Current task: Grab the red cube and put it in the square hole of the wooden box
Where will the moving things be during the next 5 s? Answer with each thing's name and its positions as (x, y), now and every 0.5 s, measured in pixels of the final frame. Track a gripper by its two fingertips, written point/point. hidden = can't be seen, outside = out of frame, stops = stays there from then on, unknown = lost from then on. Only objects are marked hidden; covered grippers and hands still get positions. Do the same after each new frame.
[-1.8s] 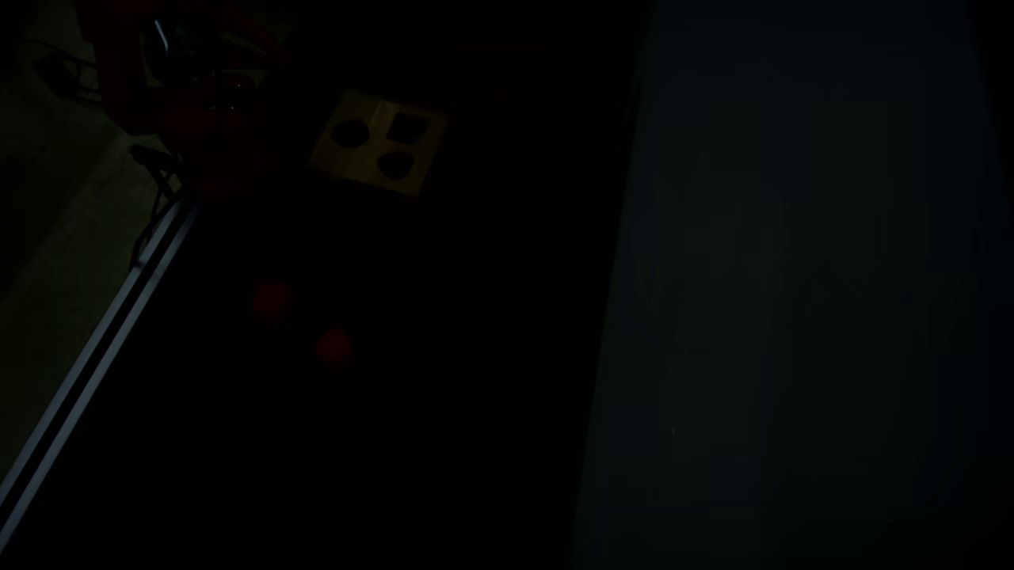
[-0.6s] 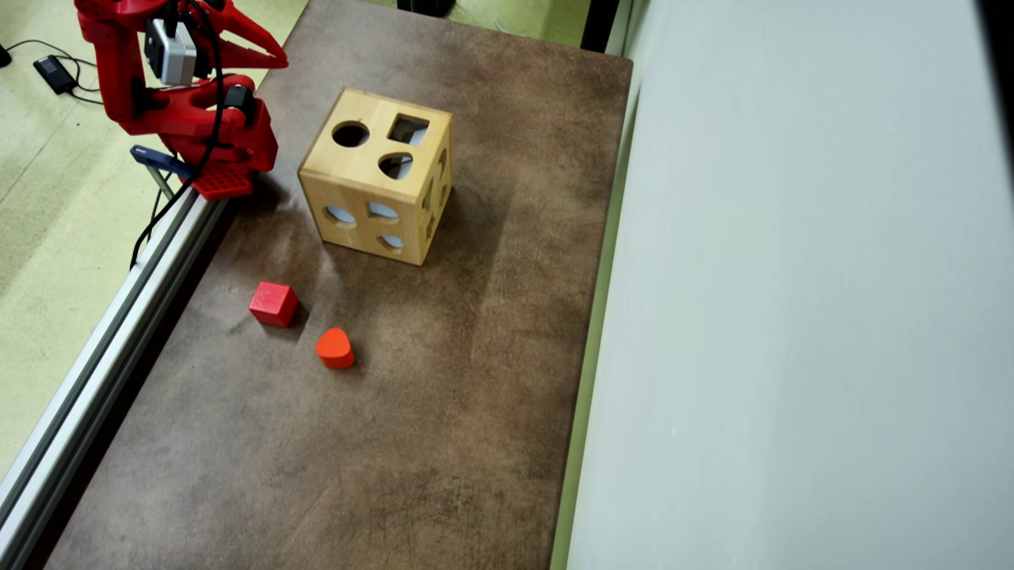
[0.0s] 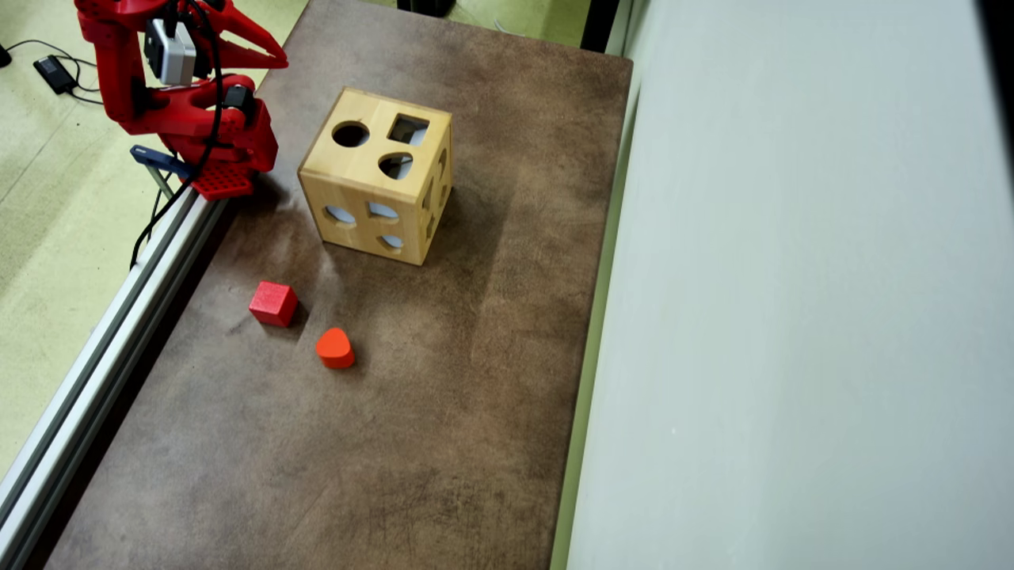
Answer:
red cube: (274, 304) (274, 304) (274, 304) (274, 304) (274, 304) (274, 304) (274, 304) (274, 304) (274, 304) (274, 304) (264, 276)
gripper: (294, 58)/(294, 58) (340, 72)/(340, 72) (279, 226)/(279, 226) (244, 248)/(244, 248) (262, 289)/(262, 289) (276, 289)/(276, 289) (265, 266)/(225, 249) (263, 272)/(219, 250) (264, 282)/(221, 259) (267, 288)/(226, 266) (270, 303)/(251, 293)

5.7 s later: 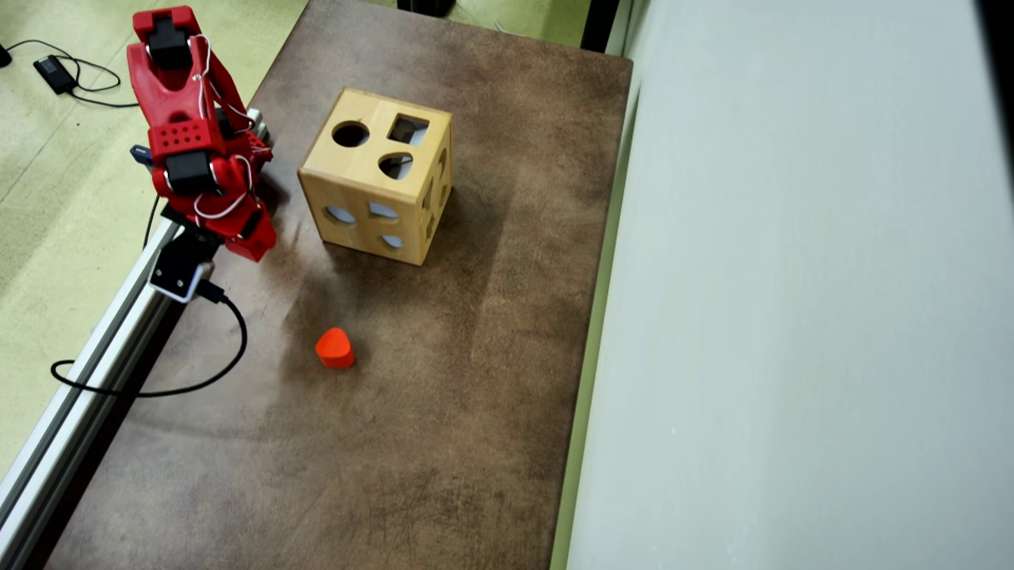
red cube: (250, 236) (284, 187) (317, 138) (342, 135) (367, 132) (383, 130) (393, 127) (404, 124) stops
gripper: (245, 233)/(226, 221) (236, 192)/(218, 184) (313, 147)/(294, 142) (364, 132)/(344, 127) (368, 133)/(348, 126) (383, 130)/(364, 122) (392, 124)/(373, 117) (393, 130)/(374, 122) (403, 117)/(384, 111) (398, 121)/(379, 113) (396, 122)/(376, 115)

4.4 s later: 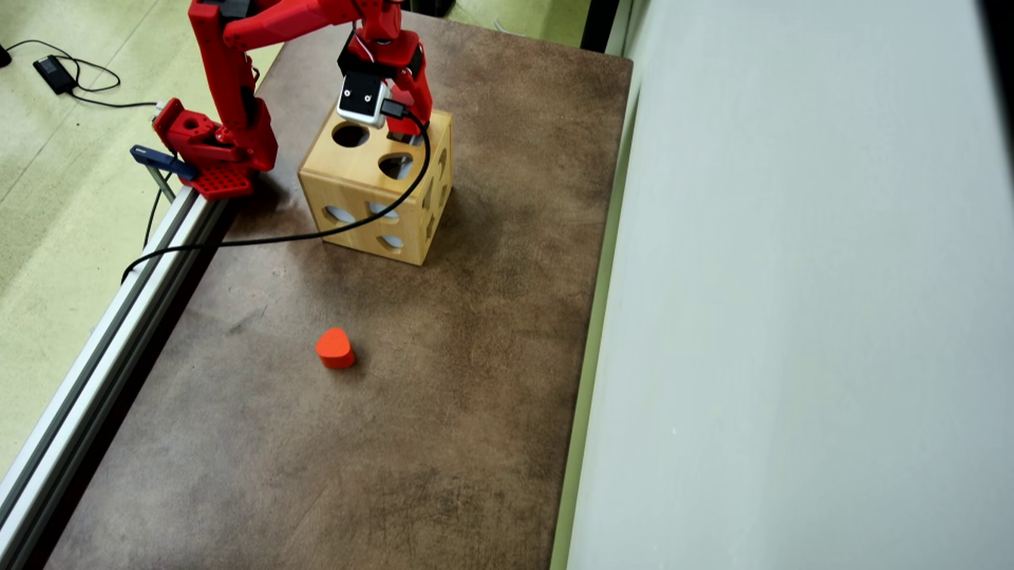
gripper: (399, 120)/(379, 113) (398, 121)/(378, 114) (394, 133)/(375, 124) (394, 130)/(375, 121) (395, 125)/(376, 117) (395, 122)/(370, 112) (394, 102)/(361, 94) outside/(276, 17) (244, 26)/(244, 60) (240, 63)/(239, 86) (240, 65)/(240, 66)

